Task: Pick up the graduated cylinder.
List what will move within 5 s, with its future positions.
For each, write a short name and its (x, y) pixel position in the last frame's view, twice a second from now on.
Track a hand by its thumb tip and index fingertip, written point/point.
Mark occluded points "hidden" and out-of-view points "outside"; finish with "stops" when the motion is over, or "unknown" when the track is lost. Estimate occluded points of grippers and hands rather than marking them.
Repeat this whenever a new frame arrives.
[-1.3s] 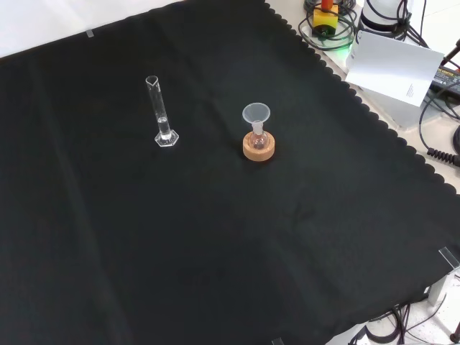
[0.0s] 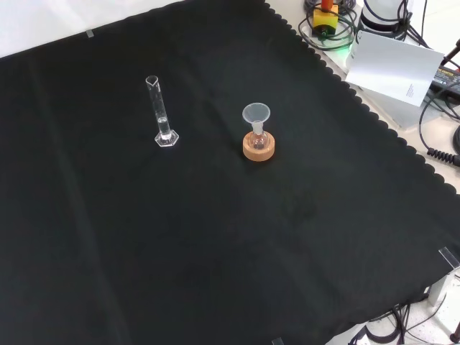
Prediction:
white and black robot hand: outside outside (191, 18)/(145, 4) (185, 22)/(138, 7) (176, 20)/(128, 6) (178, 57)/(129, 48) (184, 90)/(135, 85) (178, 95)/(130, 90) (176, 99)/(129, 95) (174, 104)/(131, 102) (175, 107)/(134, 107)

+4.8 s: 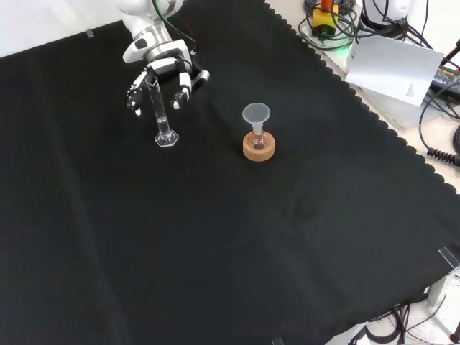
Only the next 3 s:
white and black robot hand: (175, 106)/(134, 106) (175, 108)/(135, 108) (175, 109)/(137, 109) (173, 112)/(138, 114) (172, 116)/(139, 118) (169, 115)/(141, 117) (165, 113)/(148, 115)

